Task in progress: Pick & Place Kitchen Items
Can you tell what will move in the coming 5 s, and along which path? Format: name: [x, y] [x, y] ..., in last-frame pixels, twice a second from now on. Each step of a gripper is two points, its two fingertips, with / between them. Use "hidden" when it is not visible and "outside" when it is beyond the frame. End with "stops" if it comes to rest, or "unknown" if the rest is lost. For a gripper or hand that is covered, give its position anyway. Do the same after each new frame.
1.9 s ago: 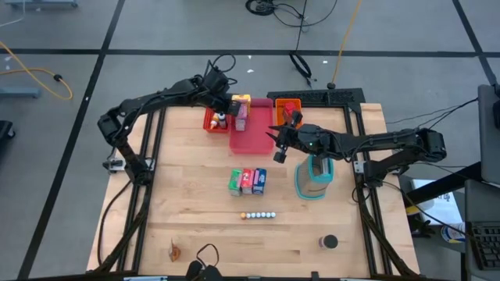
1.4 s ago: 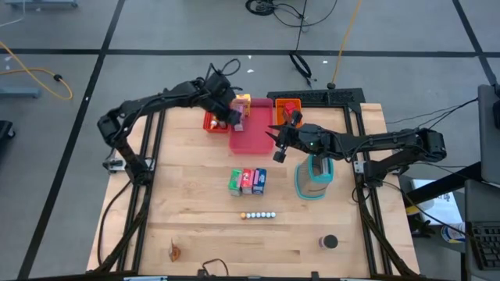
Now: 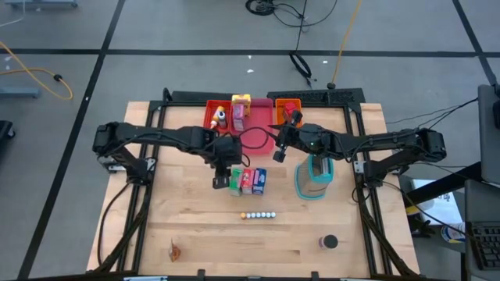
green carton: [235, 182] [235, 182] [235, 182] [235, 183] [235, 185] [232, 176] [230, 139] [238, 131] stops
robot's left gripper: [230, 166]/[231, 174] [235, 162]/[235, 173] [237, 166]/[237, 176] [237, 173]/[236, 181] [236, 177]/[236, 178] [231, 167]/[231, 167] [228, 132]/[228, 132] [235, 125]/[235, 125] [237, 128]/[237, 128] [234, 123]/[235, 126] [232, 120]/[234, 124]
robot's right gripper: [265, 130]/[267, 126] [265, 130]/[267, 126] [266, 131]/[268, 126] [266, 131]/[268, 126] [266, 131]/[268, 126] [266, 131]/[268, 127] [266, 131]/[268, 126] [266, 131]/[268, 126] [266, 131]/[268, 126] [266, 131]/[268, 127] [263, 147]/[264, 142]

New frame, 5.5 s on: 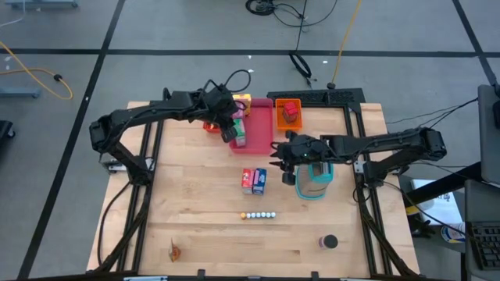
blue carton: [259, 181] [259, 182] [259, 183] [259, 183] [259, 183] [258, 185] [261, 180] [267, 153] [268, 144] [268, 135] [266, 129]
robot's left gripper: [234, 120]/[235, 124] [234, 122]/[236, 126] [234, 122]/[236, 126] [234, 122]/[236, 126] [234, 122]/[236, 126] [234, 122]/[236, 126] [234, 122]/[236, 126] [249, 133]/[249, 137] [258, 142]/[257, 147] [258, 135]/[258, 140] [259, 125]/[265, 142]
robot's right gripper: [269, 163]/[269, 157] [263, 169]/[264, 160] [263, 169]/[264, 160] [261, 169]/[262, 160] [259, 174]/[260, 166] [258, 174]/[258, 172] [260, 168]/[260, 168] [270, 142]/[270, 142] [273, 132]/[273, 132] [273, 122]/[273, 122] [273, 116]/[273, 116]

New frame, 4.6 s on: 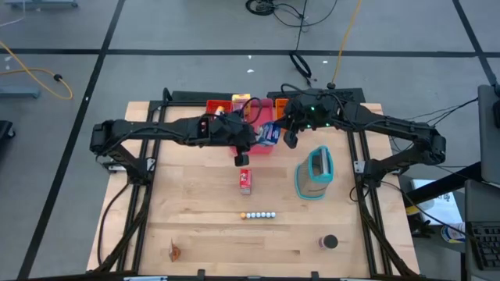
blue carton: [268, 133] [265, 128] [263, 122] [262, 120] [262, 115] [263, 107] [267, 104] [266, 106] [263, 111] [261, 117] [262, 118]
robot's left gripper: [258, 135]/[259, 141] [259, 123]/[266, 141] [256, 112]/[267, 125] [259, 117]/[263, 121] [256, 112]/[261, 117] [258, 104]/[263, 109] [268, 103]/[272, 109] [265, 105]/[268, 110] [263, 103]/[269, 111] [261, 99]/[268, 108] [250, 133]/[257, 142]
robot's right gripper: [273, 123]/[273, 123] [272, 112]/[272, 112] [267, 111]/[267, 111] [268, 114]/[269, 114] [274, 120]/[275, 117] [284, 122]/[286, 118] [282, 132]/[284, 129] [278, 136]/[279, 132] stops

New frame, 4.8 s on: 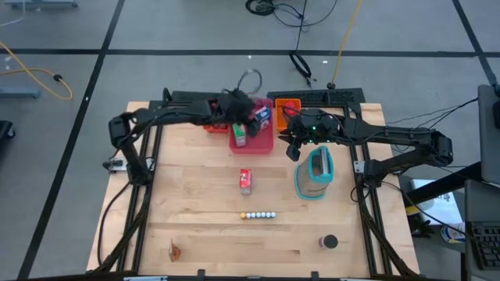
red carton: [245, 181] [245, 181] [245, 181] [245, 181] [245, 182] [245, 182] [243, 179] [255, 153] [252, 128] stops
robot's left gripper: [253, 114]/[260, 122] [248, 154]/[255, 162] [239, 167]/[248, 174] [239, 172]/[248, 177] [239, 173]/[248, 178] [242, 177]/[245, 178] [244, 174]/[244, 174] [254, 149]/[254, 149] [249, 121]/[249, 121] [252, 124]/[252, 124] [251, 126]/[252, 126]

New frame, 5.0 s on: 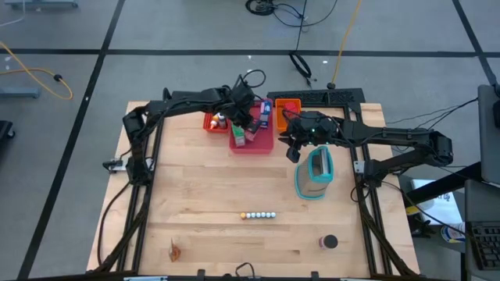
robot's left gripper: [251, 126]/[252, 126] [250, 121]/[255, 126] [250, 120]/[254, 127] [245, 137]/[248, 147] stops
robot's right gripper: [278, 138]/[279, 134] [278, 138]/[279, 134] [278, 138]/[279, 135] [274, 174]/[274, 170] [274, 207]/[273, 203] [272, 221]/[270, 217] [273, 223]/[271, 219] [275, 218]/[274, 214] [275, 221]/[272, 211] [273, 222]/[271, 213] [272, 221]/[270, 215]

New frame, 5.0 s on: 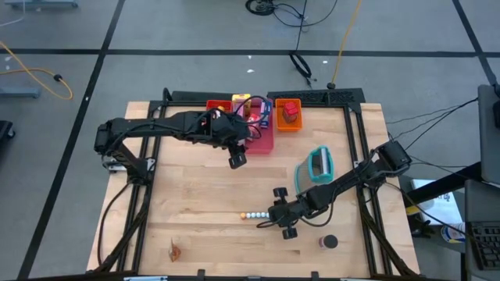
small white egg: hidden hidden [280, 173] [277, 170] [272, 164] [267, 158] [267, 158] [269, 156] [262, 141] hidden hidden
robot's left gripper: [245, 138]/[248, 148] [245, 138]/[249, 148] [252, 143]/[253, 154] [263, 153]/[262, 165] [266, 153]/[265, 165] [269, 152]/[269, 164] [268, 157]/[268, 160] [268, 154]/[268, 157] [259, 144]/[260, 146] [242, 124]/[243, 126] [220, 107]/[222, 109]
robot's right gripper: [272, 221]/[270, 215] [274, 212]/[273, 208] [276, 188]/[276, 185] [274, 164]/[275, 160] [267, 163]/[267, 159] [264, 160]/[265, 156] [265, 160]/[265, 156] [266, 163]/[266, 155] [273, 158]/[274, 148] [280, 163]/[281, 153] [279, 171]/[280, 162]

